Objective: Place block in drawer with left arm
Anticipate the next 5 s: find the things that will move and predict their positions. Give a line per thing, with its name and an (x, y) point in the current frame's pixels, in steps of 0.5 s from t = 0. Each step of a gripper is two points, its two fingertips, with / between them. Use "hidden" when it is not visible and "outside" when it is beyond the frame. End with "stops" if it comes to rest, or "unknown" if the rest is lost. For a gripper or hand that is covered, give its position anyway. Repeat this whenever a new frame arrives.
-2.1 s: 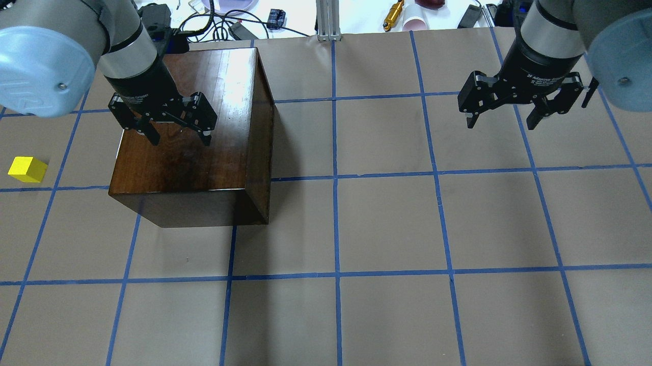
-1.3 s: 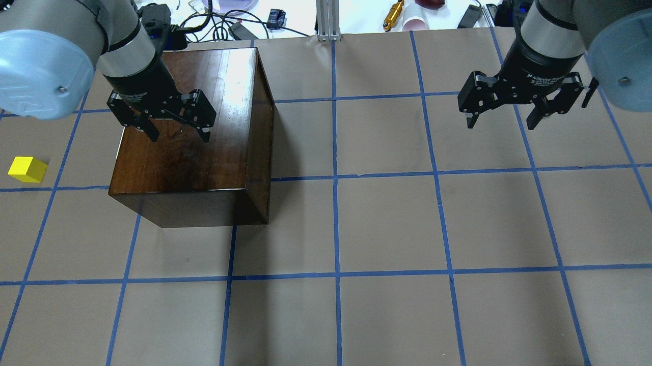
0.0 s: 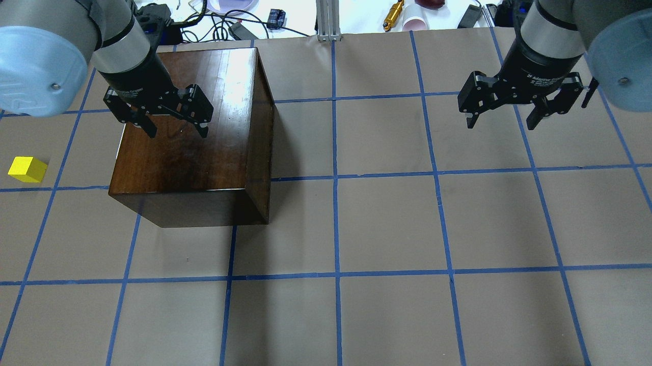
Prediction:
robot's left gripper: (157, 134)/(205, 133) (146, 130)/(193, 129) (110, 118)/(157, 112) (52, 106)/(97, 101) (35, 113)/(73, 108) (66, 119)/(96, 112) (92, 130)/(117, 123) (107, 138)/(130, 130) (111, 142)/(134, 133) (113, 142)/(135, 134) (110, 138)/(132, 131)

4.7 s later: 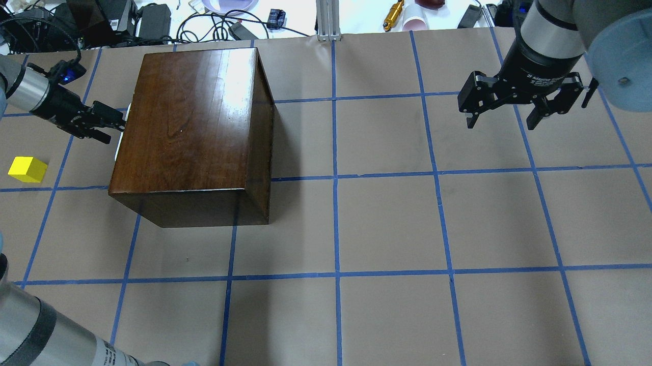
wooden drawer with metal handle: (174, 135) (171, 135) (166, 135) (162, 135) (154, 136) (146, 136) (141, 137) (135, 137) (129, 137) (126, 137) (123, 138)
robot's left gripper: (112, 140)/(134, 133) (109, 136)/(131, 130) (103, 134)/(127, 131) (96, 131)/(120, 130) (88, 127)/(113, 128) (84, 125)/(108, 128) (78, 122)/(102, 126) (74, 120)/(98, 125) (67, 120)/(92, 125) (61, 120)/(86, 125) (59, 119)/(83, 125)

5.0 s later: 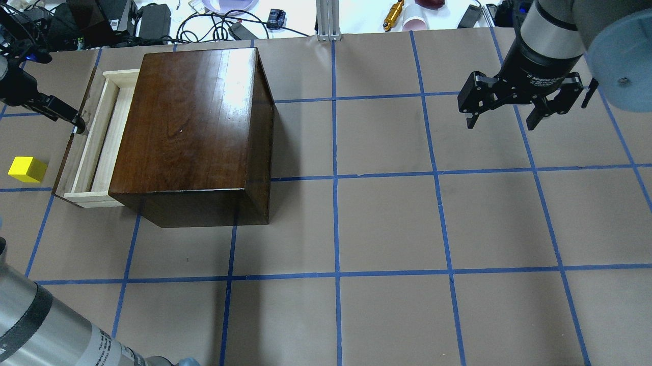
robot's left gripper: (59, 119)/(83, 125) (59, 118)/(83, 125) (55, 116)/(80, 124) (52, 114)/(77, 123) (36, 119)/(61, 126) (7, 120)/(36, 125) outside/(27, 133) outside/(32, 147) (4, 156)/(38, 156) (9, 162)/(41, 164) (11, 169)/(35, 171)

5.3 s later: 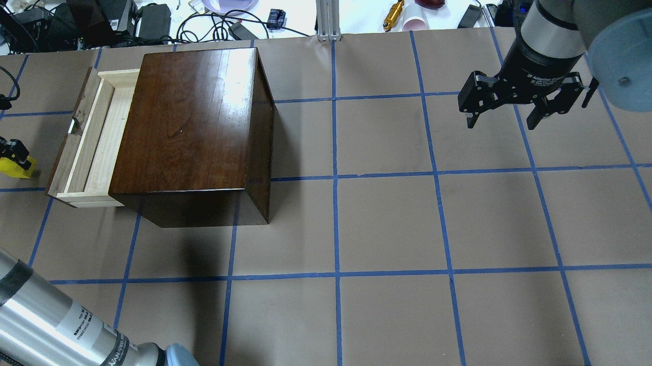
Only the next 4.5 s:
yellow block: (17, 166) (4, 140) (11, 95) (65, 89) (95, 105) (107, 119) (114, 125) stops
robot's left gripper: (9, 166)/(28, 168) outside/(9, 142) outside/(19, 94) (61, 88)/(84, 84) (89, 110)/(110, 106) (102, 123)/(122, 120) (86, 113)/(122, 108) (75, 85)/(116, 83) (110, 79)/(156, 75) (149, 105)/(198, 106)

